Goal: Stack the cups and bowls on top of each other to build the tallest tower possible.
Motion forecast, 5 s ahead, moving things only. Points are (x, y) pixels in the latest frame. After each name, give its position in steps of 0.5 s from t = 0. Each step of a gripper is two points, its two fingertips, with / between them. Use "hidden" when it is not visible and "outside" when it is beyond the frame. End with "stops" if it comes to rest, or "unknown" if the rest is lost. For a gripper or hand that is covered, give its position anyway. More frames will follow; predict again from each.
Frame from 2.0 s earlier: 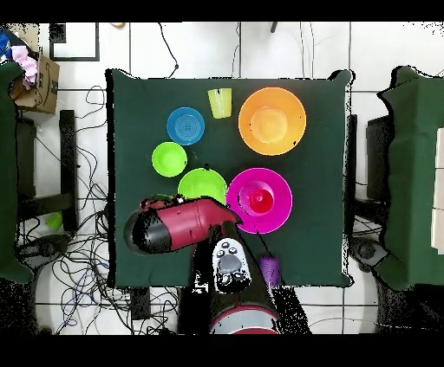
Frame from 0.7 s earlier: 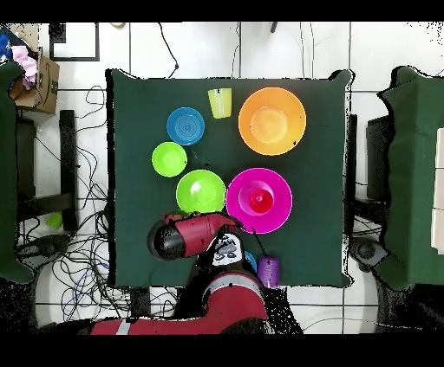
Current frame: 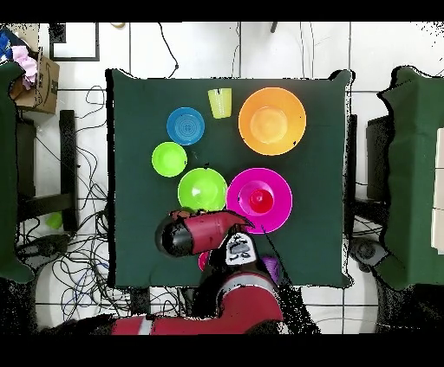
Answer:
large green bowl: (203, 191) (221, 182) (231, 190) (237, 195) (238, 193) (243, 197) (251, 206) (273, 208) (301, 214) (295, 215) (285, 216)
large magenta bowl: (259, 200) (276, 199) (292, 210) (301, 216) stops
small red cup: (261, 202) (277, 201) (296, 212) (307, 218) (307, 218) (307, 218) hidden hidden hidden hidden (307, 218)
gripper: (188, 211)/(201, 210) (207, 204)/(220, 205) (209, 205)/(217, 205) (212, 204)/(212, 204) (212, 201)/(212, 201) (219, 206)/(219, 206) (222, 214)/(222, 214) (244, 213)/(244, 213) (279, 222)/(279, 222) (271, 228)/(271, 228) (261, 231)/(261, 231)

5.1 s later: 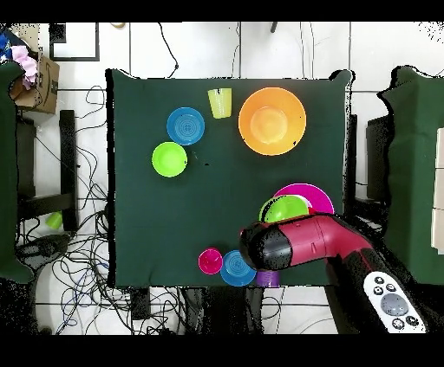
large green bowl: (285, 217) (295, 216) (314, 224) (311, 220) (304, 217) (305, 217) (315, 220) (320, 223) (316, 224) (316, 226) (314, 236)
gripper: (261, 231)/(261, 231) (272, 229)/(272, 229) (285, 234)/(285, 234) (285, 233)/(285, 233) (278, 231)/(278, 231) (277, 230)/(277, 230) (292, 233)/(292, 233) (293, 234)/(293, 234) (289, 229)/(289, 229) (289, 228)/(289, 228) (287, 237)/(287, 237)

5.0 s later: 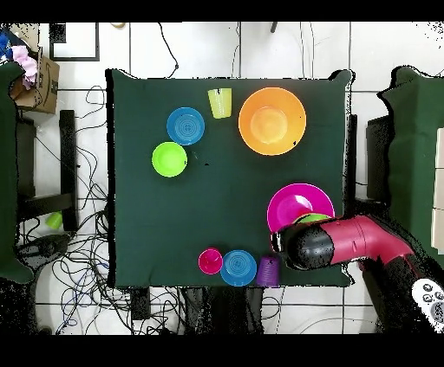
large green bowl: (314, 236) (310, 240) (310, 241) (313, 240) (315, 238) (312, 232) (310, 218) (317, 210) stops
gripper: (287, 237)/(287, 237) (281, 243)/(281, 243) (280, 242)/(280, 242) (285, 239)/(285, 239) (286, 235)/(286, 235) (285, 231)/(285, 231) (286, 224)/(286, 224) (291, 218)/(291, 218) (297, 218)/(297, 218) (297, 220)/(297, 220) (296, 222)/(296, 222)

